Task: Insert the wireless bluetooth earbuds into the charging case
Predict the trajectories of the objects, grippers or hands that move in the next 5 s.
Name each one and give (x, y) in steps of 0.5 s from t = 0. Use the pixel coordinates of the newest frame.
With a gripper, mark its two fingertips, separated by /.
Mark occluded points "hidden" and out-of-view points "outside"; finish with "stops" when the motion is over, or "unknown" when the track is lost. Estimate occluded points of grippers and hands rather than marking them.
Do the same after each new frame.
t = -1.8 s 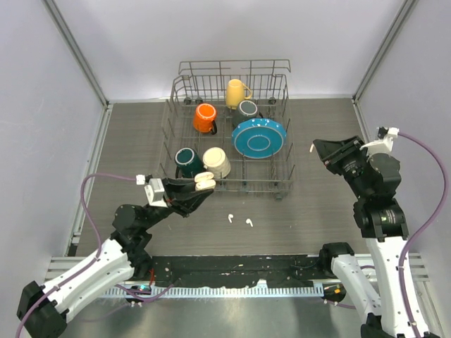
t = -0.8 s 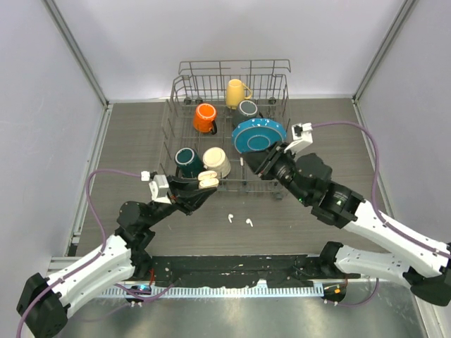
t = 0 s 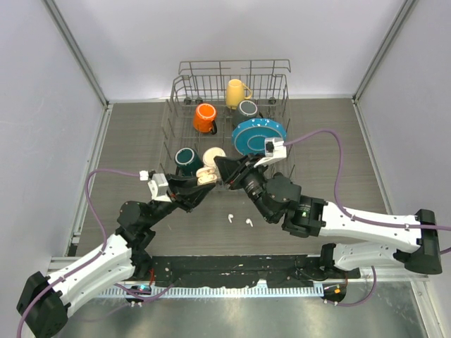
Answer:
beige charging case: (206, 177) (204, 176) (202, 176) (201, 175) (201, 175) (200, 175) (199, 173) (197, 172) (196, 172) (191, 176) (201, 188)
robot's left gripper: (210, 177)/(213, 182) (209, 177)/(212, 182) (208, 176)/(211, 180) (206, 174)/(209, 179) (206, 174)/(209, 179) (205, 174)/(208, 179) (203, 172)/(207, 177) (202, 171)/(205, 175) (201, 171)/(204, 176) (197, 174)/(201, 179) (206, 188)/(208, 194)
robot's right gripper: (217, 157)/(221, 157) (208, 163)/(212, 162) (201, 164)/(206, 164) (199, 167)/(204, 167) (198, 168)/(202, 167) (196, 169)/(201, 168) (195, 168)/(200, 168) (194, 170)/(199, 170) (190, 172)/(201, 170) (193, 161)/(210, 156) (223, 148)/(240, 149)

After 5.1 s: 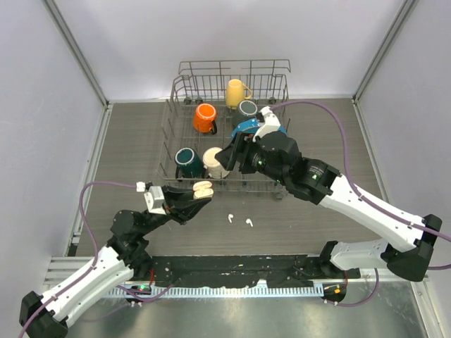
beige charging case: (203, 191) (208, 195) (210, 199) (205, 203) (199, 218) (201, 222) stops
robot's left gripper: (207, 191)/(210, 196) (212, 194)/(214, 200) (215, 197)/(217, 202) (209, 207)/(212, 209) (201, 221)/(204, 220) (203, 223)/(207, 222) (196, 224)/(203, 220) (172, 216)/(184, 208) (146, 212)/(167, 199) (144, 207)/(167, 196) (146, 208)/(165, 197)
robot's right gripper: (218, 155)/(235, 155) (208, 172)/(224, 171) (211, 191)/(225, 188) (242, 183)/(258, 185) (250, 182)/(265, 185) (248, 183)/(264, 186) (247, 183)/(263, 186) (248, 184)/(264, 187) (248, 184)/(265, 187) (250, 183)/(266, 186) (251, 183)/(268, 186)

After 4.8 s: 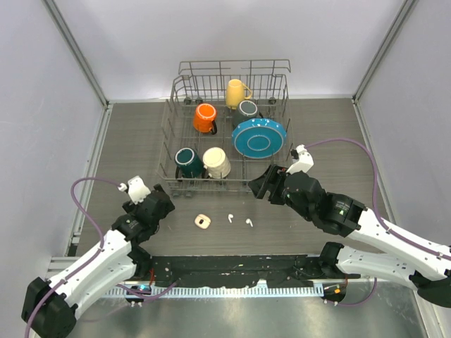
white charging case: hidden hidden hidden hidden hidden (171, 199) (184, 199) (206, 200) (210, 194) (211, 187) (210, 235)
robot's left gripper: (146, 211)/(165, 199) (145, 207)/(163, 195) (148, 204)/(166, 193) (150, 203)/(164, 194) (151, 201)/(162, 194) (155, 200)/(166, 193) (179, 203)/(188, 201) (204, 197)/(210, 207) (205, 185)/(212, 198) (208, 181)/(215, 194) (212, 186)/(212, 186)
robot's right gripper: (250, 183)/(268, 186) (251, 183)/(269, 185) (252, 183)/(270, 185) (253, 183)/(271, 185) (253, 182)/(271, 185) (253, 182)/(271, 185) (247, 188)/(265, 190) (234, 191)/(252, 193) (222, 192)/(234, 193) (214, 189)/(225, 190) (216, 187)/(226, 188)

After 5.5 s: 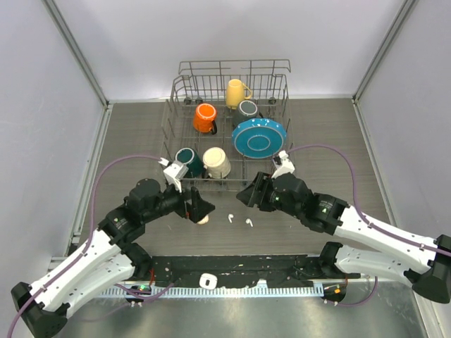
white charging case: (208, 281) (208, 281) (208, 281) (208, 281) (208, 281) (208, 281) (208, 281) (208, 281) (213, 266) (223, 239) (236, 220)
robot's left gripper: (198, 195)/(215, 206) (186, 231)/(206, 237) (166, 204)/(188, 199) (172, 202)/(192, 197) (172, 202)/(192, 198) (173, 202)/(193, 198) (173, 201)/(192, 197) (171, 201)/(191, 196) (172, 201)/(190, 195) (185, 192)/(198, 189) (210, 196)/(218, 198)
robot's right gripper: (238, 196)/(250, 198) (241, 208)/(254, 210) (223, 268)/(233, 254) (218, 278)/(222, 255) (213, 287)/(213, 264) (209, 294)/(208, 271) (208, 289)/(207, 268) (209, 290)/(208, 273) (209, 287)/(209, 272) (218, 248)/(223, 233) (234, 227)/(241, 213)

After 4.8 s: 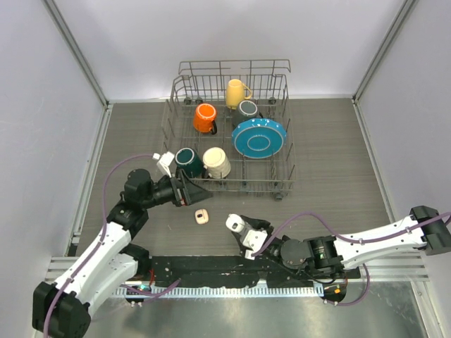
white charging case: (235, 223) (238, 213) (235, 215) (236, 212) (236, 208) (224, 198) (210, 188) (211, 187) stops
robot's left gripper: (202, 195)/(212, 194) (228, 206)/(235, 215) (233, 205)/(236, 212) (233, 209)/(236, 215) (236, 207)/(237, 210) (232, 203)/(233, 207) (211, 185)/(214, 191) (212, 183)/(215, 189) stops
robot's right gripper: (233, 230)/(240, 216) (234, 220)/(242, 206) (231, 223)/(239, 208) (231, 216)/(239, 202) (231, 215)/(240, 201) (231, 214)/(249, 193) (242, 174)/(260, 172) (216, 187)/(223, 196) (217, 181)/(218, 192) (214, 179)/(214, 188) (214, 180)/(213, 188)

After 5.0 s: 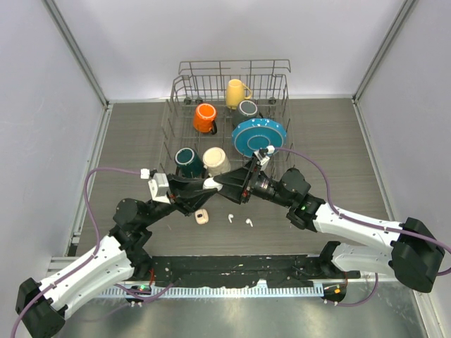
robot's left gripper: (214, 182)/(217, 189) (215, 182)/(218, 188) (217, 182)/(220, 189) (217, 182)/(220, 189) (217, 181)/(220, 187) (217, 183)/(220, 188) (215, 187)/(217, 193) (219, 188)/(220, 195) (221, 188)/(223, 194) (222, 193)/(223, 200) (218, 190)/(220, 196)
robot's right gripper: (214, 180)/(213, 188) (214, 179)/(213, 187) (214, 180)/(213, 188) (214, 179)/(213, 187) (214, 178)/(213, 186) (219, 178)/(223, 189) (227, 179)/(240, 180) (223, 191)/(237, 189) (223, 188)/(238, 188) (223, 179)/(238, 182) (222, 183)/(229, 189)

